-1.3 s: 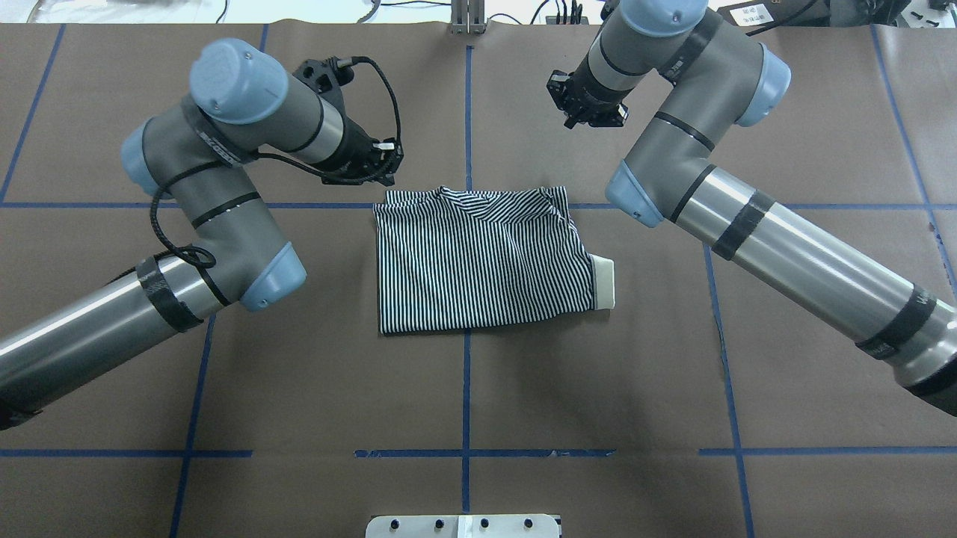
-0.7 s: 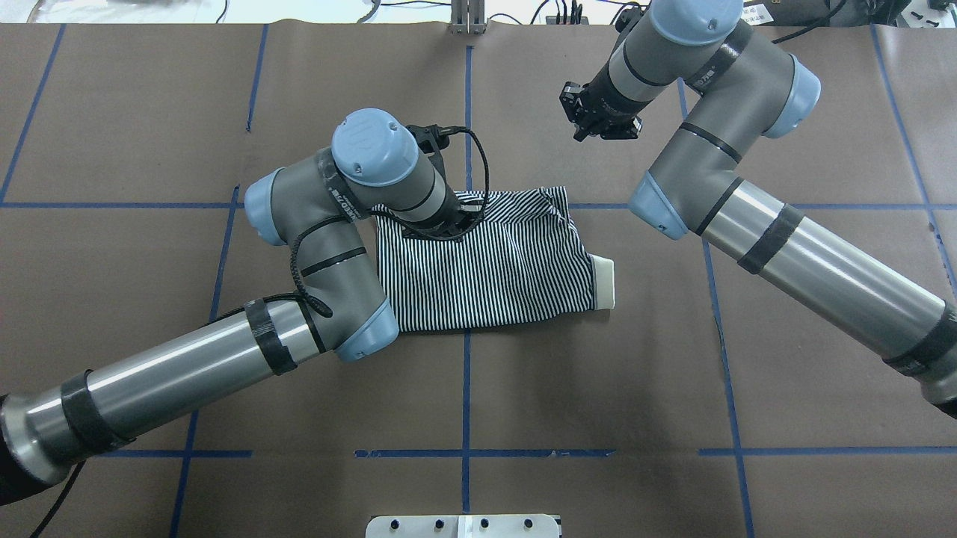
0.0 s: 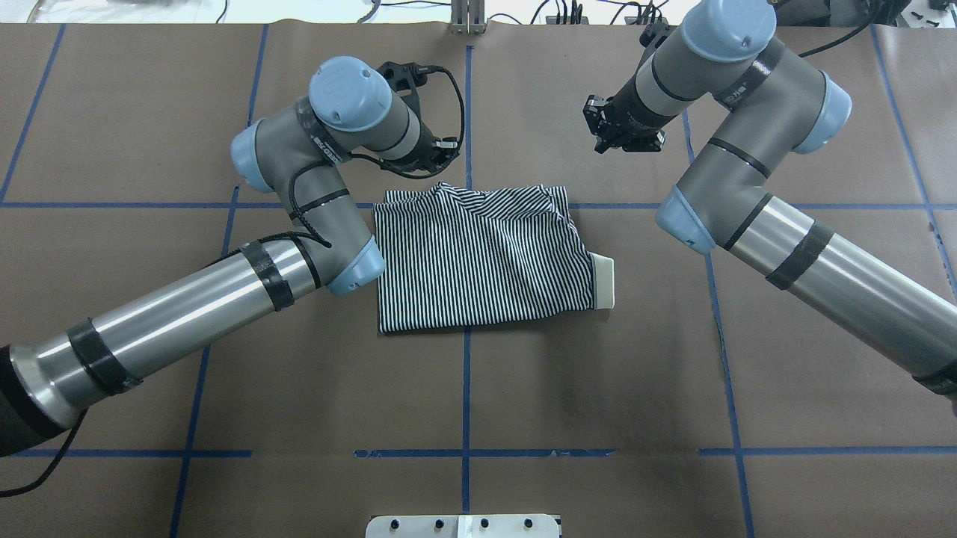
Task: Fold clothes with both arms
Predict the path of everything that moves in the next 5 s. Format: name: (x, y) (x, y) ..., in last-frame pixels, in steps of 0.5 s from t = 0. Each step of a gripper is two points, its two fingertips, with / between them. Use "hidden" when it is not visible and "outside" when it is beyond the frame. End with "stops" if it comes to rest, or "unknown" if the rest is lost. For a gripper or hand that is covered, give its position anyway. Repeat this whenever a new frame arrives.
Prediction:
robot's left gripper: (437, 169)/(438, 169) (398, 126)/(398, 126) (261, 113)/(261, 113) (56, 108)/(57, 108) outside outside outside outside outside outside outside
robot's right gripper: (598, 148)/(598, 148) (626, 145)/(626, 145) (758, 130)/(758, 130) (912, 132)/(912, 132) outside outside outside stops

